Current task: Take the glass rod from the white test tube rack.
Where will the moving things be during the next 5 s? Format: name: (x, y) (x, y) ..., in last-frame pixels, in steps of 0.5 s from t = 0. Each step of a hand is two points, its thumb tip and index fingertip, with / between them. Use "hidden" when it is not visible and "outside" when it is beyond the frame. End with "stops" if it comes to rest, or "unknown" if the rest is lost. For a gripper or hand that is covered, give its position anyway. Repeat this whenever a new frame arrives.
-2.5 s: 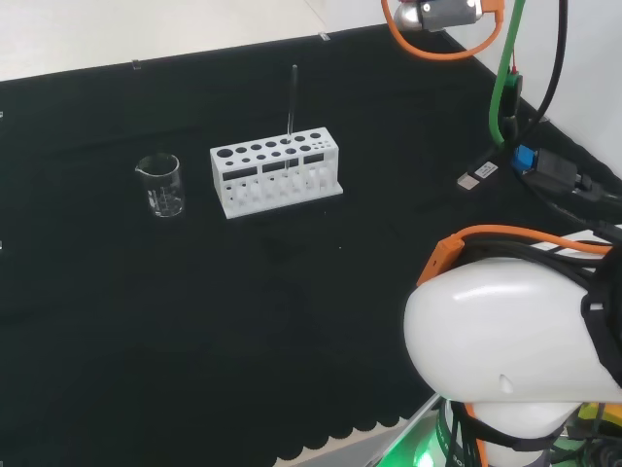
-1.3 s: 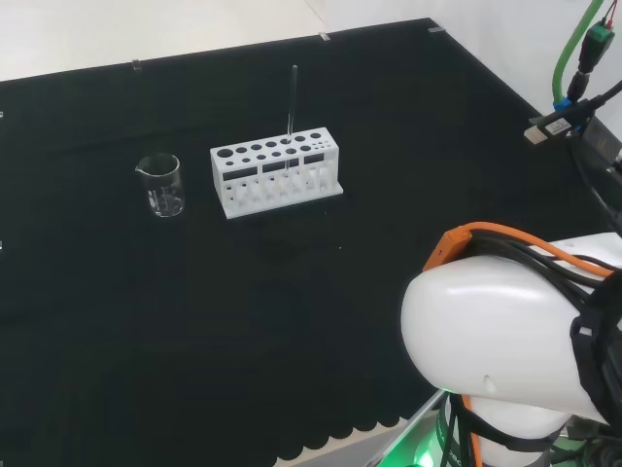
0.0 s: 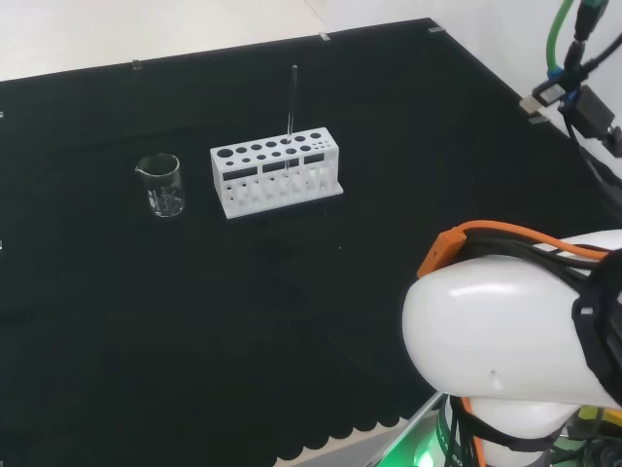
five-fingered robot hand: outside outside outside outside outside outside outside (282, 14)/(294, 1) (282, 33)/(292, 4) (279, 48)/(289, 14) (276, 60)/(287, 29)

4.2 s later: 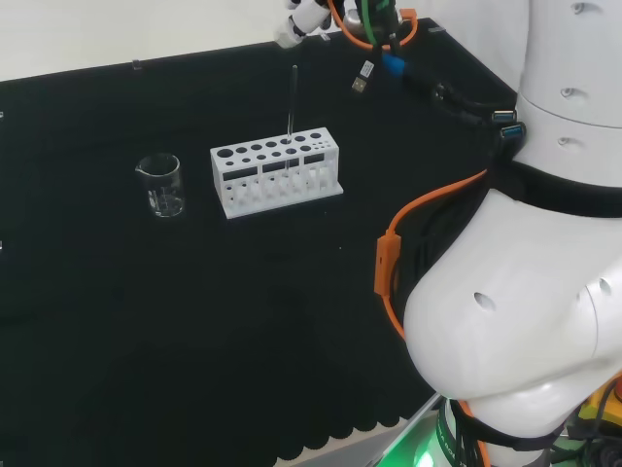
five-fingered robot hand: (282, 41)/(291, 5) (278, 53)/(288, 20) (274, 64)/(286, 35) (270, 78)/(280, 51) (272, 85)/(280, 59) (275, 90)/(282, 66) (283, 92)/(285, 71) (288, 94)/(287, 75) (290, 96)/(287, 78) stops

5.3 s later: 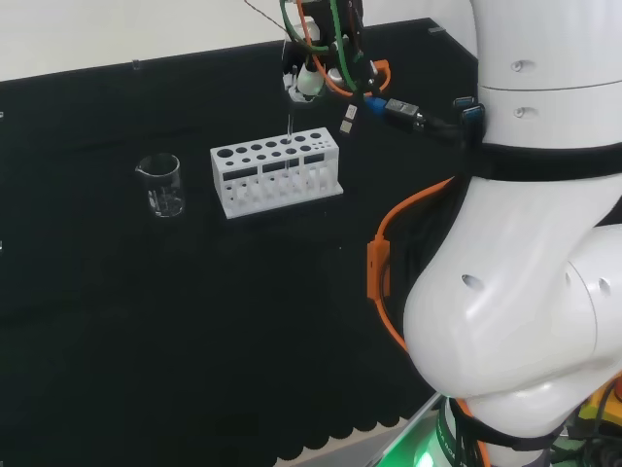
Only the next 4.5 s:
clear glass rod: (291, 125) (289, 125) (287, 121) (289, 120) (290, 103) (293, 89) (293, 76) (289, 67) (284, 63) (281, 60)
five-fingered robot hand: (295, 96)/(289, 84) (292, 94)/(286, 82) (291, 90)/(285, 79) (293, 88)/(287, 77) (294, 70)/(288, 60) (296, 57)/(291, 46) (297, 43)/(292, 32) (294, 34)/(289, 23) (290, 27)/(284, 16) (288, 23)/(282, 13)

